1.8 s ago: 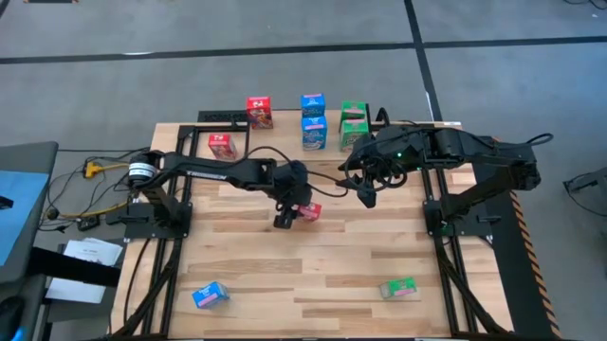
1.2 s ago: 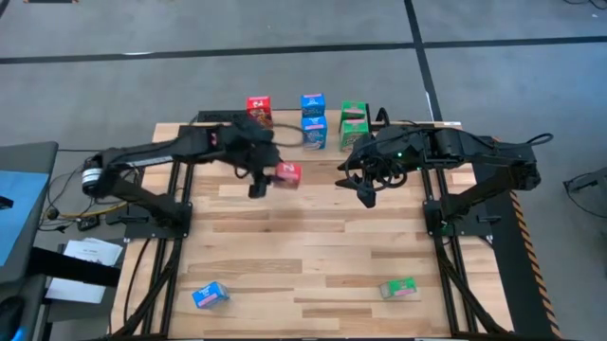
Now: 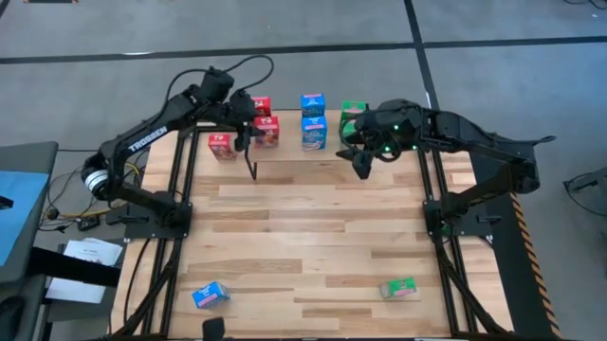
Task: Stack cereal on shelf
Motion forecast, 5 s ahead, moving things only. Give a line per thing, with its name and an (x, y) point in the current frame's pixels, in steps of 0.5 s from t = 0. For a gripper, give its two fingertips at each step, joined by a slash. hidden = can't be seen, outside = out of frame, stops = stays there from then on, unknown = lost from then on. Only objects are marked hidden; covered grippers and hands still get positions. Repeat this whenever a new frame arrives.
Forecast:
robot's left gripper: (264, 121)/(265, 132) (262, 119)/(264, 130) (262, 119)/(264, 132) (257, 115)/(262, 128) (253, 118)/(259, 131) (235, 109)/(243, 124) (233, 103)/(243, 116) (239, 101)/(249, 114) (242, 102)/(251, 115) (241, 102)/(250, 116) (229, 103)/(239, 117)

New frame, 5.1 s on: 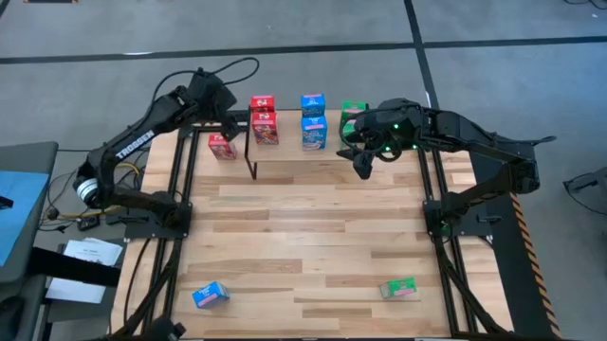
robot's left gripper: (226, 104)/(235, 118) (214, 118)/(224, 131) (214, 113)/(226, 127) (219, 110)/(230, 125) (233, 129)/(241, 145) (242, 147)/(248, 164) (245, 155)/(251, 172) stops
robot's right gripper: (336, 153)/(342, 140) (337, 163)/(340, 150) (344, 191)/(343, 177) (374, 232)/(371, 218) (399, 261)/(397, 245) (406, 271)/(404, 255) (418, 295)/(415, 272) (409, 312)/(406, 283) (406, 306)/(404, 278) (404, 300)/(400, 273) (406, 297)/(403, 276)

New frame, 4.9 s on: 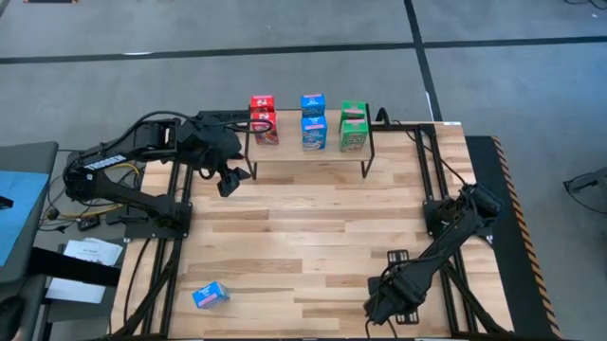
green cereal box: hidden hidden hidden hidden hidden (321, 207) (326, 178) (331, 150) (336, 134) (341, 139) (346, 143)
robot's left gripper: (244, 158)/(250, 175) (245, 158)/(251, 175) (245, 158)/(251, 176) (245, 158)/(250, 176) (240, 160)/(246, 178) (240, 160)/(246, 178) (238, 161)/(243, 179) (238, 161)/(243, 179) (238, 161)/(242, 179) (240, 159)/(245, 178) (270, 142)/(277, 160)
robot's right gripper: (406, 297)/(403, 275) (408, 296)/(406, 280) (402, 296)/(402, 284) (385, 282)/(385, 271) (355, 254)/(356, 243) (336, 208)/(338, 199) (336, 159)/(338, 151) (346, 140)/(348, 132) (351, 131)/(354, 122) (350, 142)/(352, 132) (361, 148)/(363, 138)

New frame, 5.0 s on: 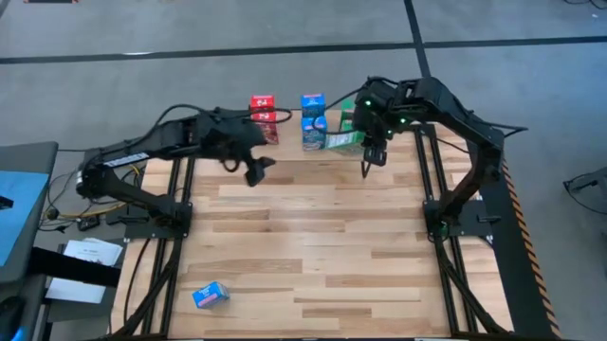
robot's left gripper: (270, 142)/(277, 160) (306, 140)/(314, 157) (331, 147)/(337, 165) (336, 149)/(340, 167) (343, 155)/(346, 171) (344, 153)/(347, 169) (344, 154)/(347, 171) (342, 153)/(347, 169) (344, 159)/(348, 175) (348, 163)/(351, 180) (355, 158)/(356, 177)

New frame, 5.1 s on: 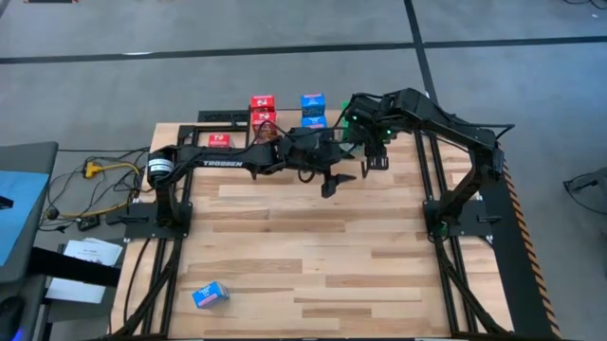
robot's left gripper: (355, 159)/(356, 178) (355, 159)/(356, 178) (355, 158)/(355, 177) (354, 153)/(354, 172) (354, 154)/(354, 173) (353, 154)/(354, 173) (353, 154)/(354, 173) (339, 149)/(340, 168) (305, 122)/(308, 145) (287, 114)/(293, 136) (286, 116)/(292, 138)
robot's right gripper: (367, 153)/(367, 139) (367, 153)/(367, 139) (365, 156)/(365, 141) (367, 152)/(367, 136) (367, 145)/(369, 130) (369, 141)/(371, 125) (371, 136)/(373, 120) (378, 129)/(387, 115) (388, 138)/(399, 128) (376, 144)/(388, 136) (370, 142)/(382, 135)

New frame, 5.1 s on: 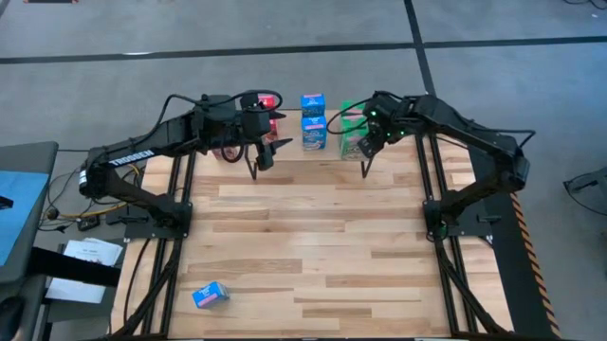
robot's right gripper: (368, 142)/(380, 135) (382, 146)/(393, 137) (380, 144)/(391, 135) (364, 159)/(374, 150) (358, 159)/(369, 151) (356, 154)/(367, 147) (354, 153)/(365, 146) (354, 149)/(366, 142) (352, 156)/(363, 149) (366, 147)/(379, 142) (379, 124)/(393, 121)

